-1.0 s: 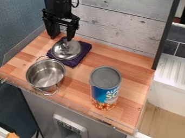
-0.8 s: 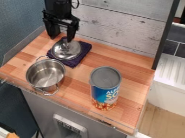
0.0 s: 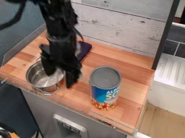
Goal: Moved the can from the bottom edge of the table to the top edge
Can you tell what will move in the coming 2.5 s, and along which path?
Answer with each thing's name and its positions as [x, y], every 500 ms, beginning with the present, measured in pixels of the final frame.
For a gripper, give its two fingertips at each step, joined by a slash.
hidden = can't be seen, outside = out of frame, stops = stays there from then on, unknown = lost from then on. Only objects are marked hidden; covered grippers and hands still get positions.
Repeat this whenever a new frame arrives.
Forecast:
blue alphabet soup can: [105, 88] [105, 88] [111, 82] [109, 58] [109, 48] [109, 48]
black robot gripper: [49, 75]/[68, 88] [67, 93]/[88, 110] [87, 86]/[109, 99] [92, 66]/[114, 71] [95, 54]/[116, 57] [90, 50]/[111, 56]

